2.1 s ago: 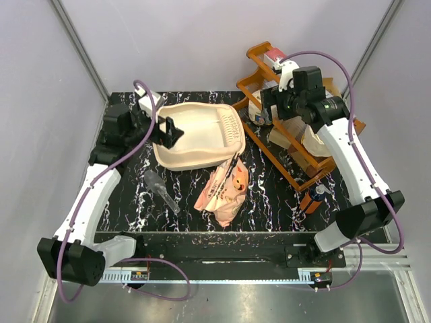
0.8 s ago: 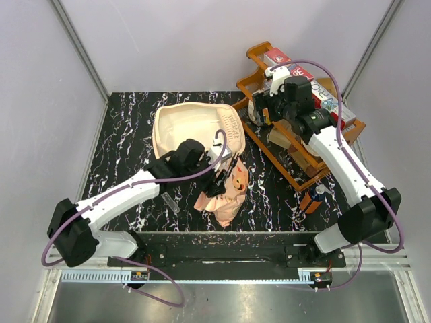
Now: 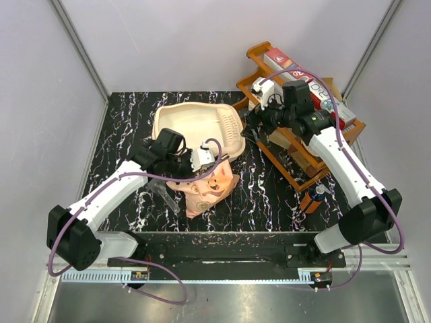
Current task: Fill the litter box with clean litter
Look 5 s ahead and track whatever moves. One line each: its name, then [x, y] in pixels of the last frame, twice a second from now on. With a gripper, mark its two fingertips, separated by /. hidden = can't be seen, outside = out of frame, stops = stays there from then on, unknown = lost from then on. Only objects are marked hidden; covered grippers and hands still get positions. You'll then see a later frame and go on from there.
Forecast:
pink cat litter bag: [207, 186] [205, 178] [205, 176] [204, 175] stops
cream plastic litter box: [199, 135] [199, 131] [199, 129] [199, 129] stops
black bag clip: [217, 164] [217, 160] [218, 159] [218, 158] [216, 150] [216, 151] [216, 154] [216, 154] [216, 154] [216, 151] [220, 157]
robot's left gripper: [194, 176]/[194, 176] [192, 162]/[192, 162] [193, 149]/[199, 163] [178, 138]/[193, 151] [167, 138]/[185, 150] [165, 133]/[184, 146] [171, 138]/[187, 156] [169, 146]/[185, 162] [166, 147]/[182, 163] [166, 147]/[182, 163] [170, 144]/[184, 161]
robot's right gripper: [242, 134]/[256, 118] [240, 143]/[252, 127] [243, 145]/[253, 128] [227, 144]/[230, 118] [244, 159]/[231, 134] [241, 155]/[241, 130] [225, 155]/[230, 133] [214, 157]/[217, 139] [212, 155]/[213, 142] [211, 147]/[211, 147] [219, 135]/[219, 135]

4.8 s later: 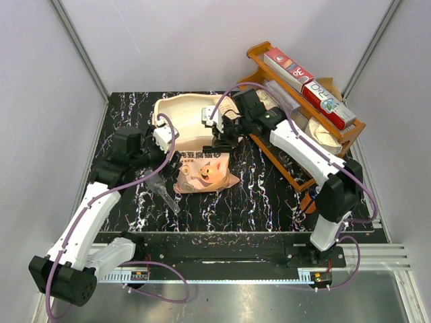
black bag clip: [216, 149] [227, 169] [237, 188] [246, 206] stops
robot's left gripper: [166, 146]/[182, 163] [173, 139]/[189, 154] [157, 150]/[178, 148] [164, 157]/[177, 148] [180, 145]/[181, 145] [178, 146]/[179, 146] [177, 148]/[177, 148] [178, 149]/[178, 149] [178, 151]/[178, 151] [166, 136]/[177, 145] [184, 141]/[188, 147]
robot's right gripper: [213, 143]/[213, 143] [243, 162]/[243, 162] [247, 197]/[250, 194] [232, 167]/[239, 158] [219, 155]/[226, 152] [200, 148]/[206, 146] [196, 147]/[205, 142] [197, 140]/[203, 128] [196, 146]/[197, 145] [189, 139]/[189, 139] [188, 138]/[188, 138]

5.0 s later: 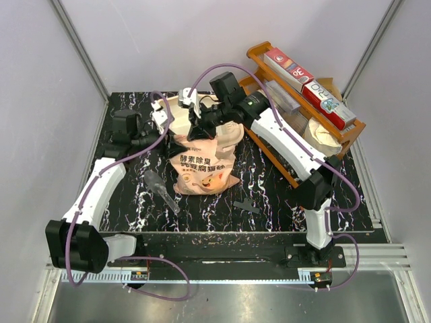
pink cat litter bag: [203, 166] [203, 164] [202, 164] [199, 162] [196, 161] [193, 161] stops
clear plastic scoop: [160, 190] [160, 190] [160, 190] [160, 190] [160, 190] [160, 190] [160, 190] [160, 190] [162, 191] [164, 198] [185, 160]
robot's left gripper: [183, 140]/[187, 147] [185, 147]/[185, 147] [183, 150]/[183, 150] [181, 145]/[181, 145] [180, 141]/[180, 141] [143, 142]/[164, 157] [151, 179]/[153, 200] [159, 175]/[151, 195] [160, 180]/[153, 194] [158, 187]/[152, 201] [168, 164]/[171, 181]
robot's right gripper: [188, 138]/[188, 138] [214, 126]/[229, 116] [219, 154]/[234, 145] [227, 139]/[237, 136] [235, 141]/[235, 141] [226, 130]/[240, 122] [232, 134]/[247, 124] [241, 136]/[257, 126] [244, 139]/[259, 129] [243, 141]/[258, 130] [238, 134]/[251, 120]

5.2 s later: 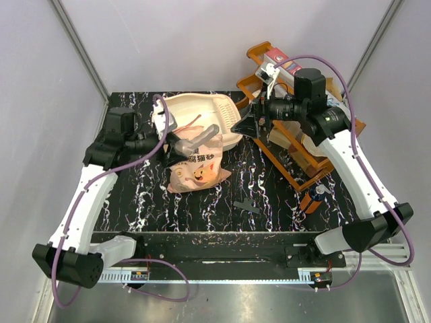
clear plastic scoop: [196, 141] [211, 124] [214, 121] [218, 114] [222, 106] [223, 106] [224, 119] [225, 129] [225, 132] [225, 132] [227, 126]
robot's left gripper: [182, 142]/[188, 156] [200, 132]/[207, 142] [205, 132]/[211, 142] [208, 117]/[221, 138] [205, 102]/[217, 115] [211, 100]/[211, 100] [214, 109]/[214, 109] [216, 128]/[216, 128] [220, 128]/[220, 128] [223, 123]/[223, 123] [220, 119]/[226, 130]
robot's right gripper: [232, 128]/[241, 113] [219, 125]/[224, 110] [214, 116]/[215, 112] [226, 90]/[231, 90] [229, 88]/[234, 88] [230, 89]/[235, 90] [238, 87]/[254, 78] [236, 115]/[246, 110] [235, 115]/[242, 113] [235, 120]/[241, 118] [236, 122]/[239, 121]

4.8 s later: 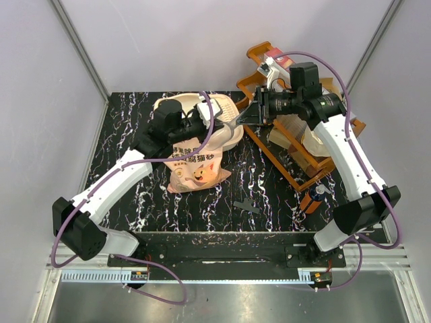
pink cat litter bag: [192, 158] [192, 158] [192, 158] [192, 160] [193, 163] [193, 163] [193, 162] [189, 165] [176, 170] [172, 172] [170, 173]
clear plastic scoop: [226, 132] [231, 115] [230, 109] [223, 129] [219, 138] [214, 141] [213, 145] [210, 138] [200, 138] stops
robot's left gripper: [223, 124]/[223, 124] [189, 109]/[204, 130] [179, 124]/[188, 139] [184, 137]/[184, 137] [187, 149]/[187, 149] [188, 146]/[188, 146] [189, 144]/[189, 144] [177, 146]/[178, 146] [161, 149]/[162, 149] [159, 152]/[159, 152] [154, 153]/[154, 153]
robot's right gripper: [237, 122]/[239, 121] [240, 108]/[244, 106] [237, 103]/[240, 101] [224, 128]/[227, 126] [218, 129]/[222, 127] [211, 142]/[215, 141] [206, 147]/[210, 147] [207, 133]/[209, 136] [210, 125]/[212, 128] [210, 128]/[211, 132] [214, 125]/[215, 128]

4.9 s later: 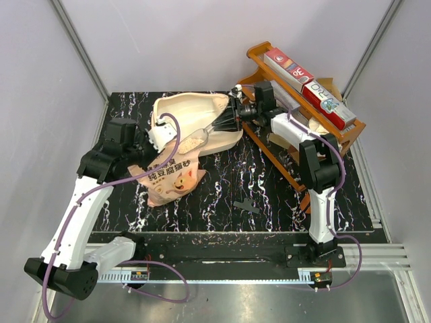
pink cat litter bag: [170, 173] [164, 175] stops
clear plastic scoop: [198, 139] [202, 128] [197, 114] [201, 115] [203, 121] [218, 111] [216, 117] [189, 142] [181, 148] [178, 155] [174, 157]
robot's left gripper: [156, 153]/[156, 153] [149, 154]/[149, 154] [147, 155]/[147, 155] [146, 157]/[146, 157] [146, 160]/[146, 160] [149, 161]/[149, 161] [152, 161]/[152, 161] [153, 161]/[153, 161] stops
robot's right gripper: [213, 125]/[214, 129] [216, 118]/[217, 121] [212, 105]/[213, 108] [213, 106]/[215, 109] [208, 116]/[211, 114] [217, 112]/[221, 108] [224, 112]/[227, 109] [196, 134]/[197, 131] [176, 143]/[179, 140] [175, 156]/[178, 153] [176, 155]/[180, 154]

